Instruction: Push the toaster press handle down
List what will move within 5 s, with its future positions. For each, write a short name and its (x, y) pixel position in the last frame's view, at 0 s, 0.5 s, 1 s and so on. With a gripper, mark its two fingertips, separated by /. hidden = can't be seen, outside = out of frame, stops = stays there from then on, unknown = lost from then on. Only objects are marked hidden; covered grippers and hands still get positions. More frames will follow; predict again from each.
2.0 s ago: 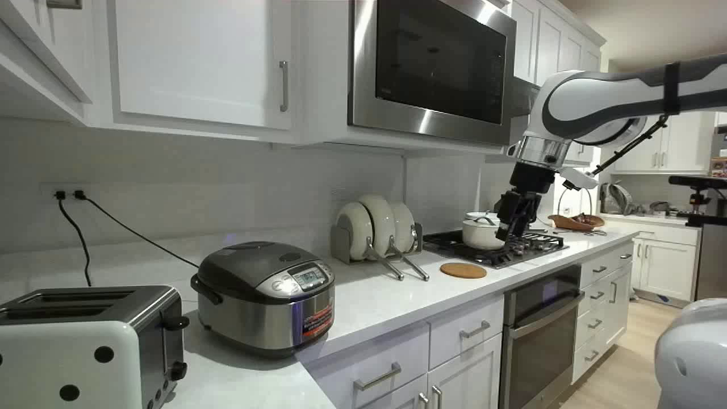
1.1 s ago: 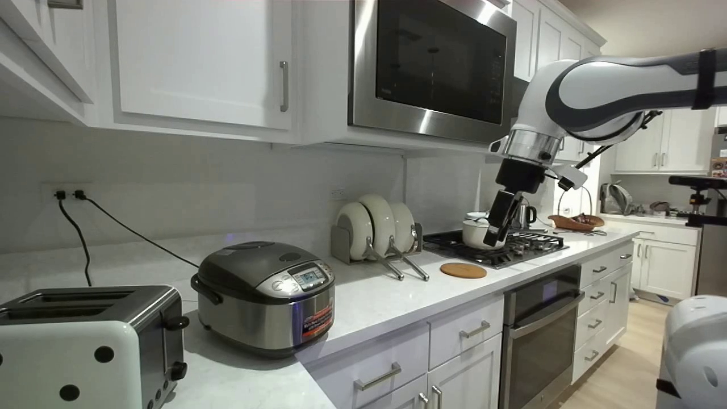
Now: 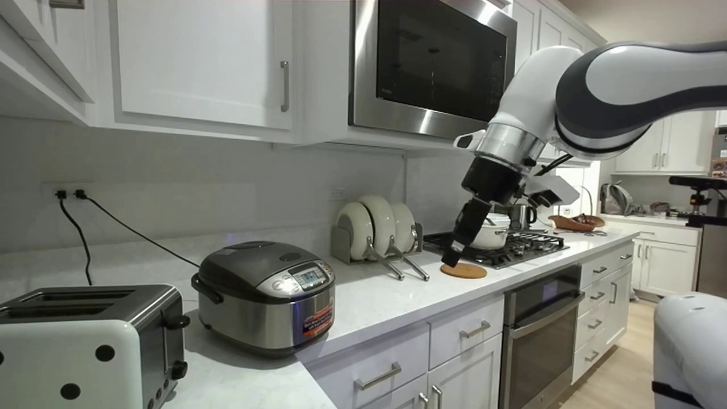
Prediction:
gripper: (447, 254)/(446, 263) (409, 257)/(406, 269) (376, 262)/(370, 278) (344, 250)/(333, 267) (306, 246)/(288, 266) (264, 249)/(249, 260) (234, 263)/(233, 264) (210, 280)/(210, 280) (197, 282)/(196, 283) (183, 295)/(182, 295) (174, 295)/(174, 295)

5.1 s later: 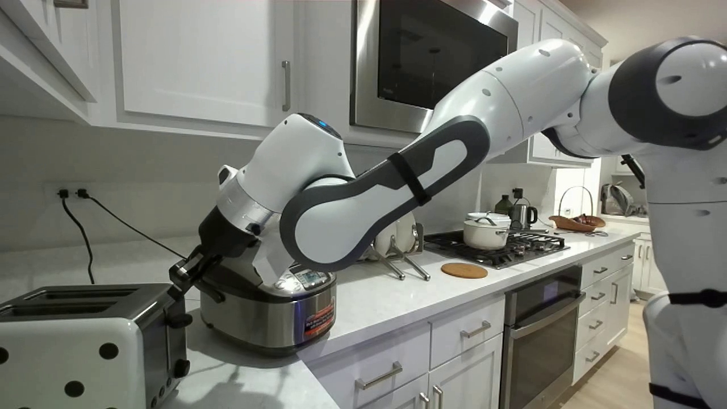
gripper: (174, 293)/(174, 294) (180, 282)/(180, 282) (196, 285)/(196, 286) (195, 291)/(195, 291) (182, 311)/(181, 311) (176, 318)/(176, 318) (176, 318)/(176, 318) (178, 318)/(178, 318) (188, 324)/(188, 324) stops

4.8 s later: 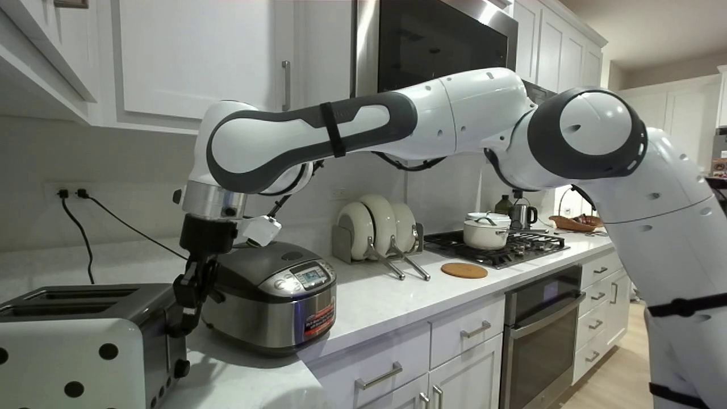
black toaster press handle: (178, 329) (179, 334) (177, 351) (177, 351) (178, 331) (178, 322) (178, 322) (178, 322) (179, 324) (180, 326) (181, 332)
gripper: (188, 326)/(188, 326) (187, 333)/(187, 334) (178, 360)/(178, 361) (177, 370)/(177, 371) (174, 356)/(173, 356) (170, 326)/(169, 327) (174, 310)/(174, 310) (176, 311)/(176, 311) (176, 322)/(176, 322) stops

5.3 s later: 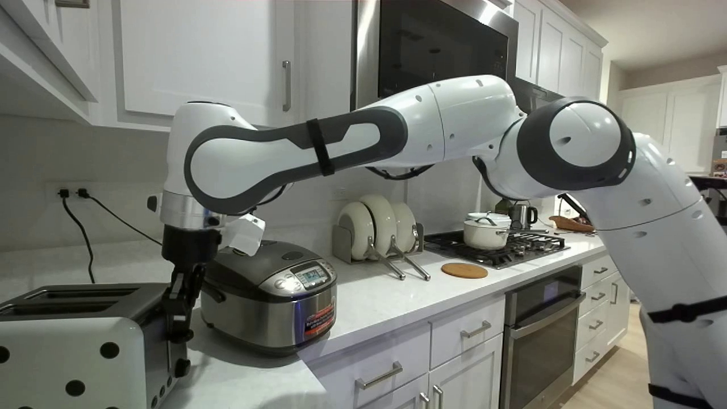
black toaster press handle: (181, 336) (181, 343) (181, 349) (181, 354) (182, 357) stops
gripper: (180, 330)/(180, 330) (182, 339)/(182, 340) (182, 343)/(182, 343) (183, 344)/(183, 344) (183, 351)/(183, 352) (183, 353)/(183, 353) (183, 355)/(183, 355) (183, 356)/(182, 356) (183, 359)/(183, 359) (185, 371)/(176, 389) (185, 356)/(167, 391)

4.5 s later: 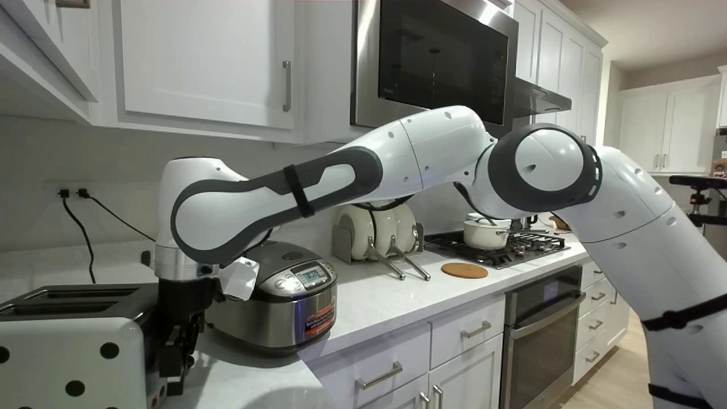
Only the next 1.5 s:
gripper: (185, 372)/(176, 392) (185, 355)/(167, 389) (185, 310)/(167, 339) (217, 240)/(203, 262)

